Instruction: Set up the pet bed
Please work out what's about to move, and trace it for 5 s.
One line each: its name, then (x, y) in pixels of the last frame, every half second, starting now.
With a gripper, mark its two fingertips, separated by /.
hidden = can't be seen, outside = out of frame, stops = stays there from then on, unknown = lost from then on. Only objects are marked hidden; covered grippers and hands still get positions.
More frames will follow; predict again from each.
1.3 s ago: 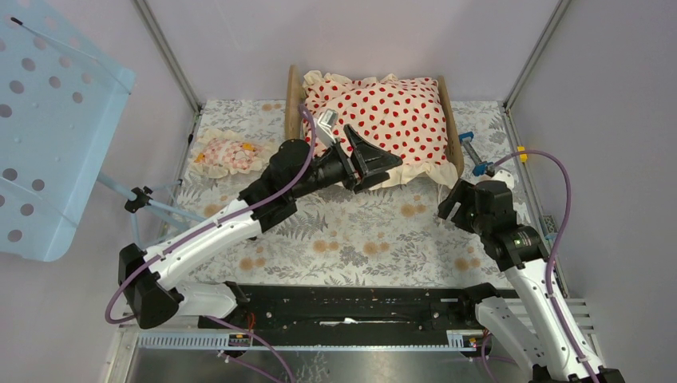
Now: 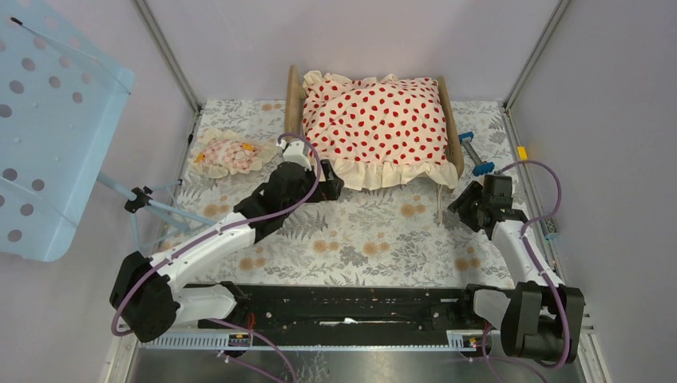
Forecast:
robot's left gripper: (314, 183)/(343, 182) (309, 194)/(337, 194) (306, 195)/(334, 195) (310, 195)/(337, 196) (310, 195)/(338, 196) (311, 198)/(338, 198) (312, 199)/(339, 199) (313, 201)/(340, 201) (312, 205)/(339, 204) stops
robot's right gripper: (449, 207)/(461, 218) (447, 215)/(455, 222) (448, 203)/(453, 207) (429, 198)/(439, 203) (433, 188)/(445, 192) (434, 183)/(443, 186) (423, 182)/(432, 185) (411, 187)/(420, 189) (407, 194)/(415, 196) (411, 201)/(413, 201) (432, 196)/(432, 196)

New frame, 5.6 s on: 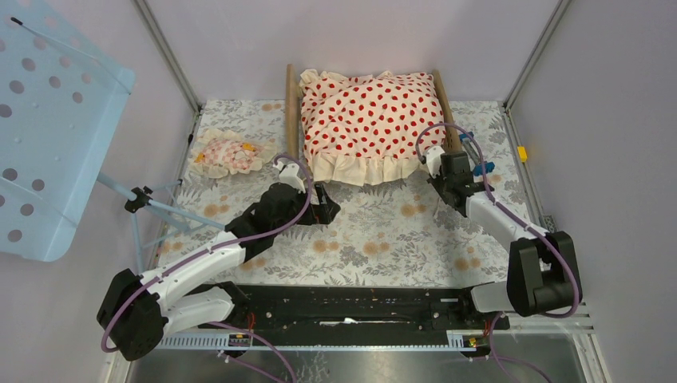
wooden pet bed frame: (371, 130) (371, 130) (371, 130) (371, 130) (371, 130) (371, 130) (371, 130) (351, 142) (317, 158) (315, 163) (340, 160)
large red-dotted ruffled cushion: (372, 128) (372, 128) (372, 128) (372, 128) (372, 128) (372, 128) (372, 128) (356, 140) (323, 155) (320, 161) (347, 159)
robot's left gripper: (312, 206)/(338, 206) (311, 207)/(338, 208) (310, 206)/(338, 209) (377, 204)/(403, 222) (383, 208)/(410, 225) (337, 207)/(366, 222) (331, 212)/(360, 227) (320, 214)/(349, 227) (312, 222)/(341, 233) (311, 225)/(340, 236) (308, 225)/(337, 234)
robot's right gripper: (449, 191)/(451, 190) (450, 195)/(457, 190) (444, 180)/(461, 179) (450, 191)/(469, 200) (450, 158)/(474, 169) (456, 130)/(476, 133) (450, 141)/(455, 141) (433, 162)/(437, 162) (401, 172)/(405, 172) (403, 178)/(407, 177) (425, 194)/(429, 195)

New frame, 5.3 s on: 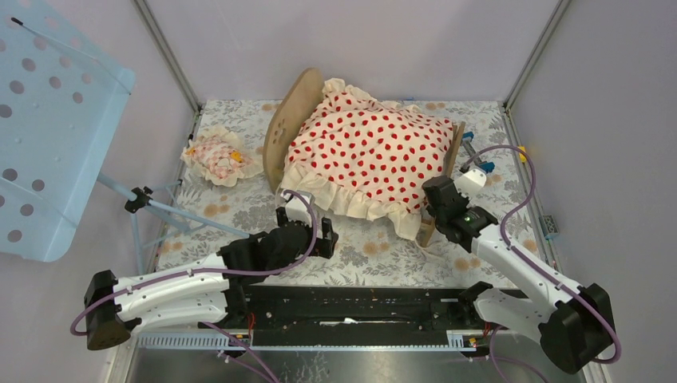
robot's left gripper: (307, 227)/(337, 235) (309, 227)/(339, 235) (315, 228)/(344, 237) (311, 231)/(339, 239) (310, 233)/(338, 241) (311, 234)/(338, 242) (311, 237)/(339, 245) (317, 235)/(344, 244) (366, 245)/(393, 261) (382, 255)/(407, 269) (386, 264)/(393, 268)
robot's right gripper: (437, 200)/(441, 203) (418, 185)/(435, 193) (430, 217)/(441, 222) (436, 250)/(436, 250) (433, 246)/(433, 246) (416, 251)/(416, 251) (395, 252)/(395, 252) (422, 237)/(428, 240) (432, 221)/(444, 226) stops

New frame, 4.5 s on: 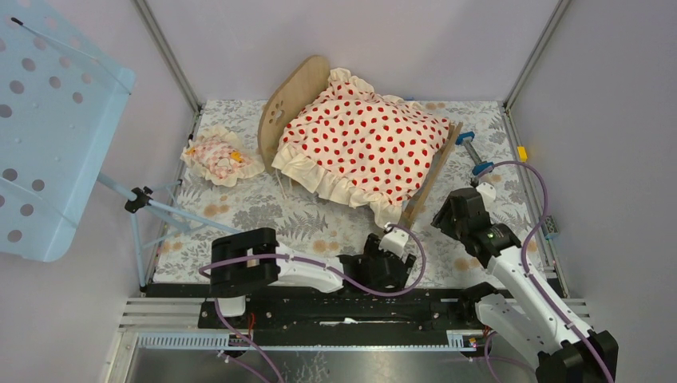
robot's left gripper: (381, 255)/(406, 269) (386, 264)/(393, 268) (377, 260)/(378, 261) (373, 244)/(373, 245) (367, 245)/(368, 245) (364, 246)/(364, 246) (364, 247)/(365, 248) (366, 248)/(367, 249) (367, 248)/(367, 248) (364, 226)/(376, 243) (369, 220)/(379, 226)
robot's right gripper: (435, 218)/(449, 225) (432, 217)/(446, 225) (426, 209)/(440, 214) (400, 209)/(413, 196) (384, 255)/(387, 237) (379, 261)/(378, 240) (374, 251)/(373, 234) (370, 244)/(369, 233) (369, 244)/(369, 239) (377, 237)/(377, 237) (391, 249)/(391, 249)

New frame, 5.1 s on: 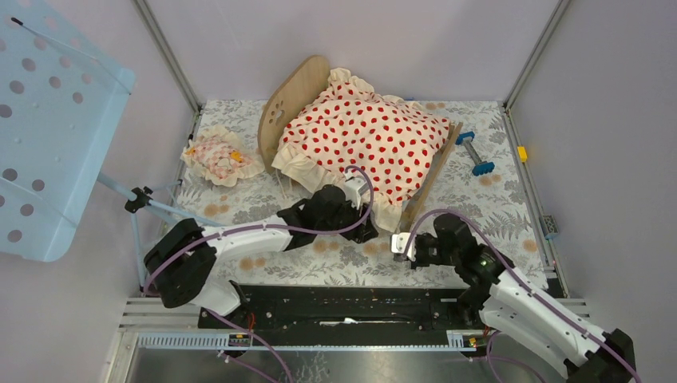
robot's left gripper: (368, 227)/(378, 233) (375, 239)/(388, 245) (379, 225)/(396, 232) (385, 221)/(402, 226) (389, 221)/(401, 223) (401, 222)/(401, 222) (399, 219)/(399, 219) (397, 218)/(397, 218) (392, 219)/(392, 220) (389, 222)/(389, 223) (390, 225)/(391, 225)
robot's right gripper: (395, 249)/(395, 249) (399, 247)/(399, 247) (399, 248)/(399, 248) (398, 250)/(398, 250) (397, 253)/(397, 253) (397, 254)/(397, 254) (398, 250)/(398, 250) (399, 243)/(399, 243) (392, 235)/(392, 235) (403, 239)/(403, 239) (401, 236)/(401, 236)

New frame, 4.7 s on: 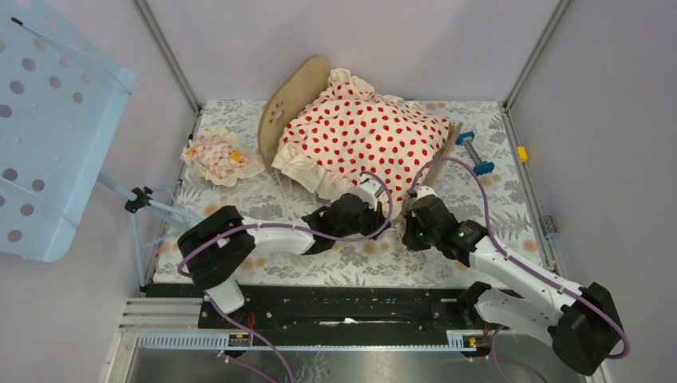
robot's left gripper: (390, 223)/(390, 224) (391, 224)/(391, 224) (391, 225)/(392, 225) (392, 225)/(392, 226) (389, 221)/(389, 221) (385, 225)/(385, 225) (383, 226)/(383, 226) (379, 223)/(386, 227) (367, 224)/(375, 228) (359, 236)/(368, 235) (366, 225)/(374, 222)
robot's right gripper: (403, 240)/(403, 240) (401, 238)/(401, 238) (402, 237)/(402, 237) (396, 238)/(396, 238) (387, 228)/(387, 228) stops

